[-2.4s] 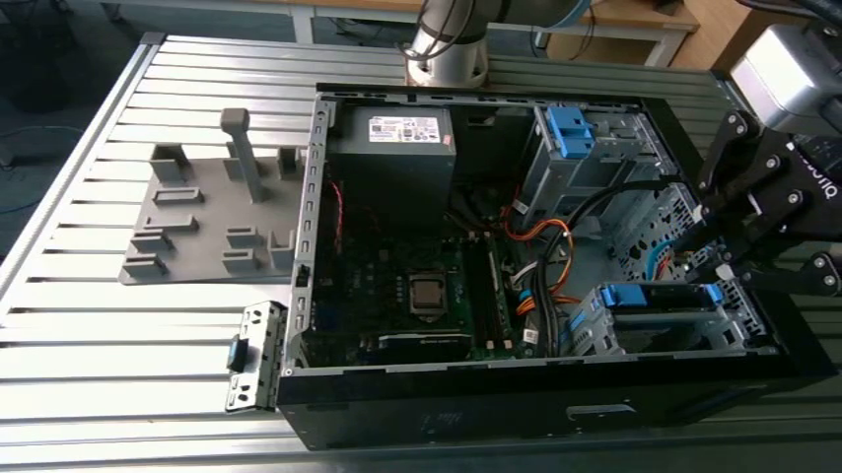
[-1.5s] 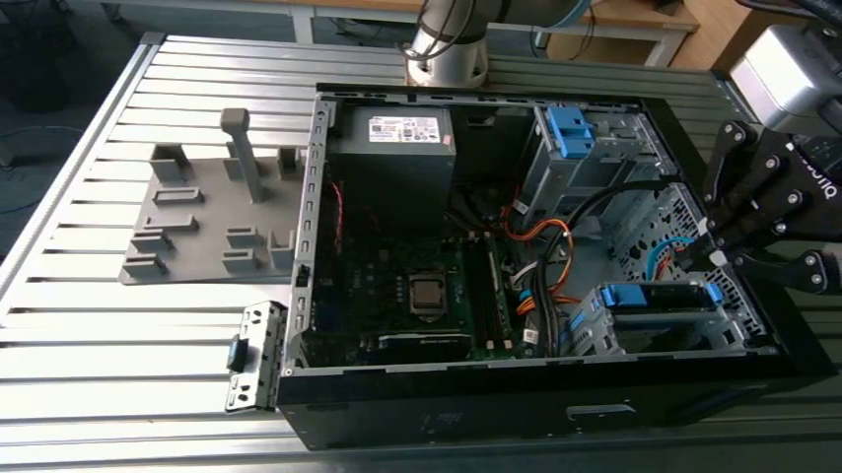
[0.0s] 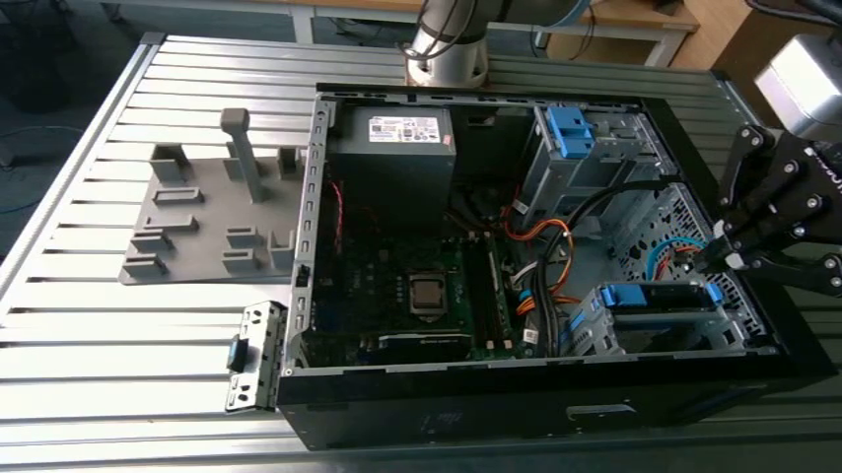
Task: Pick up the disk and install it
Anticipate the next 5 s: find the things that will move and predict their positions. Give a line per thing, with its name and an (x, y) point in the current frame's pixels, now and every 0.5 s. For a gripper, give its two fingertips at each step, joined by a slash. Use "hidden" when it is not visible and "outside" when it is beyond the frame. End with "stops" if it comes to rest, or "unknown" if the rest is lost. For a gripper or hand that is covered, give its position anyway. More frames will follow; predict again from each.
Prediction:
black robot gripper: (693, 259)/(697, 267) (711, 262)/(715, 270) (721, 264)/(725, 272) (725, 267)/(729, 275) (724, 263)/(732, 279) (723, 260)/(735, 283) (720, 253)/(740, 292) (719, 250)/(743, 297) (719, 249)/(742, 296) (715, 246)/(737, 290) (710, 241)/(732, 284)

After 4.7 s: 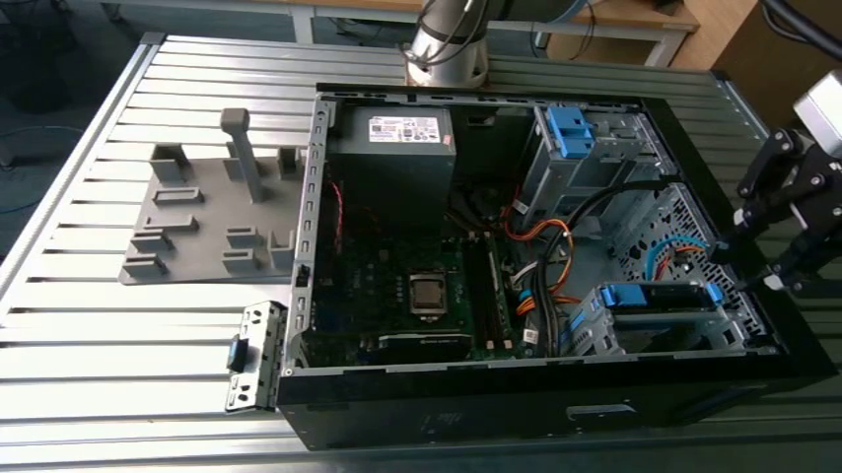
black robot gripper: (713, 244)/(735, 288) (708, 239)/(730, 282) (703, 234)/(724, 276) (701, 230)/(720, 268) (700, 226)/(719, 263) (700, 223)/(718, 260) (701, 225)/(718, 259) (703, 231)/(714, 252) (705, 235)/(712, 248) stops

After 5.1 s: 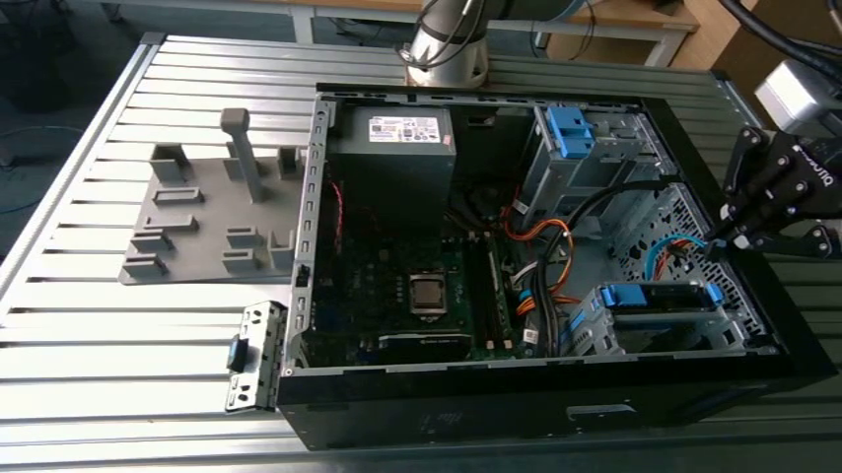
black robot gripper: (707, 236)/(710, 244) (699, 236)/(704, 244) (698, 245)/(702, 253) (696, 257)/(700, 264) (693, 266)/(697, 274) (689, 273)/(693, 281) (686, 276)/(690, 284) (685, 278)/(689, 286) stops

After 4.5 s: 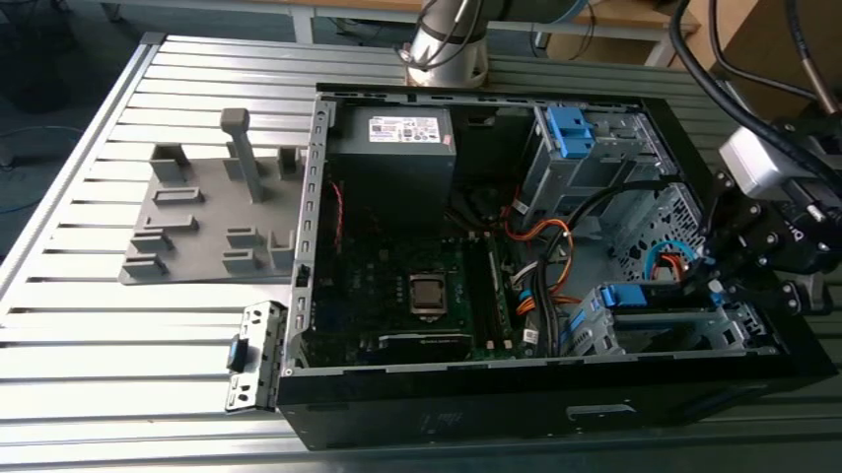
black robot gripper: (682, 281)/(685, 289) (680, 281)/(684, 289) (679, 282)/(683, 290) (683, 282)/(687, 290) (687, 281)/(691, 288) (692, 276)/(696, 283) (698, 270)/(702, 278) (705, 265)/(708, 273) (711, 259)/(715, 267) (717, 254)/(721, 261) (717, 254)/(721, 261)

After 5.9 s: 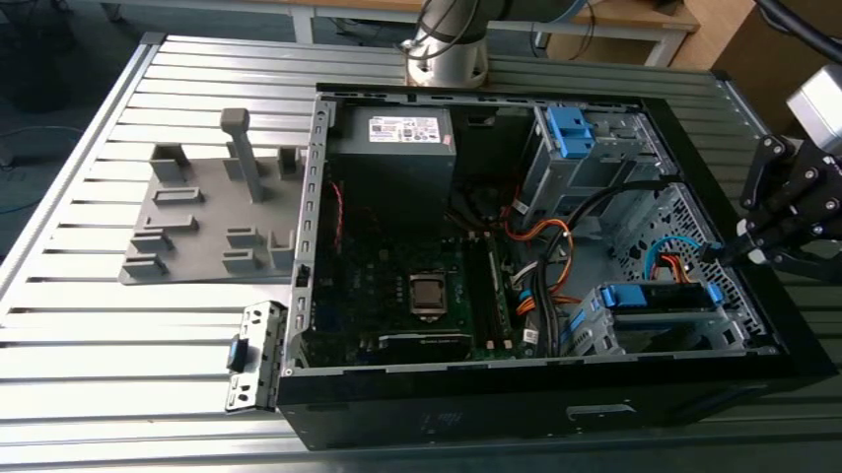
black robot gripper: (717, 254)/(721, 261) (716, 248)/(724, 264) (715, 243)/(727, 266) (714, 238)/(730, 268) (711, 236)/(729, 270) (705, 237)/(722, 271) (698, 239)/(716, 273) (696, 240)/(713, 274) (697, 243)/(712, 274) (699, 252)/(706, 265) (700, 254)/(705, 263)

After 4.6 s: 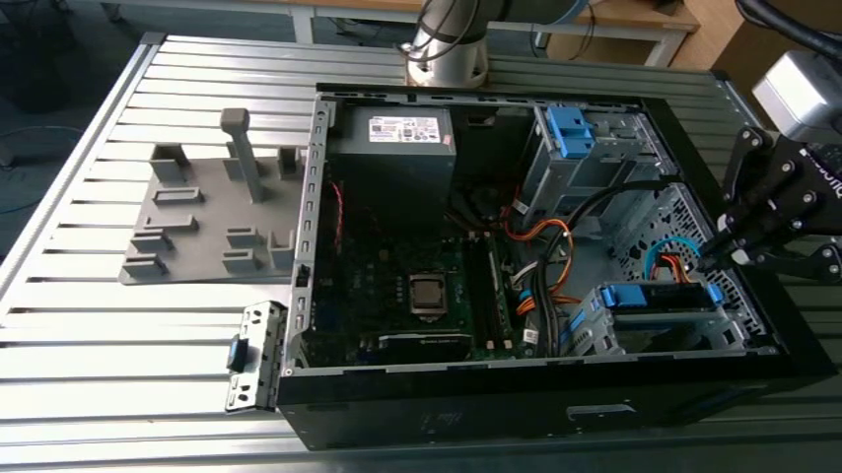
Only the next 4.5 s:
blue SATA cable: (678, 256) (678, 256) (677, 256) (673, 257) (668, 258) (665, 259) (662, 259) stops
black robot gripper: (700, 254)/(705, 263) (700, 254)/(705, 263) (699, 254)/(704, 263) (693, 256)/(698, 265) (685, 258)/(691, 265) (680, 263)/(685, 271) (674, 267)/(680, 275) (669, 269)/(674, 277) (665, 270)/(671, 278) (662, 270)/(667, 278)

